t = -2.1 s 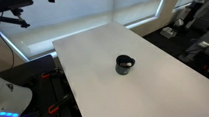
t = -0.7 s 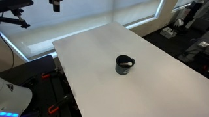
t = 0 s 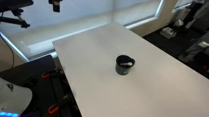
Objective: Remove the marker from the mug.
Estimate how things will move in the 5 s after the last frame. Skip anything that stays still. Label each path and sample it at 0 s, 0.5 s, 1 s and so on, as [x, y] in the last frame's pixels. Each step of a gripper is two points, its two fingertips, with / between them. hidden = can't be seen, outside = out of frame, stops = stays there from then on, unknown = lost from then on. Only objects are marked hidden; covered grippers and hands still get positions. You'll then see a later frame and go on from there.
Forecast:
gripper: [57, 12]/[52, 4] [70, 22]/[64, 13] [83, 29]/[78, 19] [83, 29]/[78, 18] [95, 45]/[88, 31] [130, 59]/[115, 43] [148, 50]/[128, 36] [159, 55]/[136, 40] [162, 49]/[139, 38] [151, 51]/[132, 40] [151, 55]/[132, 44]

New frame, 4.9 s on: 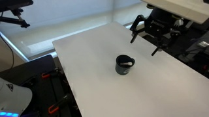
gripper: [152, 54]/[133, 43] [147, 58]/[130, 47] [147, 59]/[130, 48] [146, 61]/[130, 51] [143, 60]/[128, 52] [142, 61]/[128, 52] [139, 65]/[126, 56] [139, 66]/[125, 57] stops

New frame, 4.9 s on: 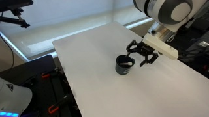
gripper: [140, 65]/[127, 58] [139, 66]/[126, 58] [136, 66]/[127, 61] [135, 66]/[128, 62] [134, 66]/[129, 63] [136, 67]/[127, 62] [133, 65]/[129, 63] [132, 63]/[131, 63] [134, 65]/[129, 62] [138, 66]/[126, 59] [137, 66]/[125, 58]

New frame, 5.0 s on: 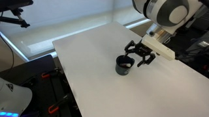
gripper: [137, 66]/[125, 58] [136, 66]/[123, 58] [133, 69]/[121, 60] [128, 70]/[123, 65] [125, 68]/[125, 68] [128, 69]/[124, 65] [134, 68]/[123, 59] [135, 68]/[122, 58] [136, 67]/[123, 58] [135, 66]/[122, 57] [131, 66]/[122, 60]

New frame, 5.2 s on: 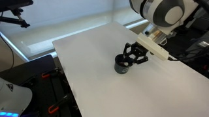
red and white marker: [123, 63] [122, 64] [123, 64] [123, 64] [123, 64] [123, 64] [127, 65] [138, 66] [141, 71] [142, 78] [133, 89]
dark green mug: [123, 64] [123, 64] [123, 64] [123, 64] [123, 64] [123, 64] [124, 65] [128, 68] stops
gripper: [129, 66]/[123, 61] [127, 65]/[124, 62] [131, 67]/[121, 60] [132, 67]/[120, 59] [127, 66]/[122, 62] [126, 66]/[123, 64] [129, 66]/[126, 64] [147, 64]/[143, 62] [153, 66]/[149, 63] [148, 78]/[143, 74] [138, 92]/[134, 88]

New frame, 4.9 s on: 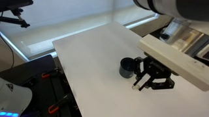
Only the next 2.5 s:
red and white marker: [136, 87] [127, 94] [121, 94] [117, 95] [114, 100] [107, 99]
gripper: [141, 88]/[136, 85] [129, 97]/[126, 93] [123, 99]/[119, 95] [119, 100]/[116, 96] [117, 102]/[112, 96] [118, 103]/[111, 95]

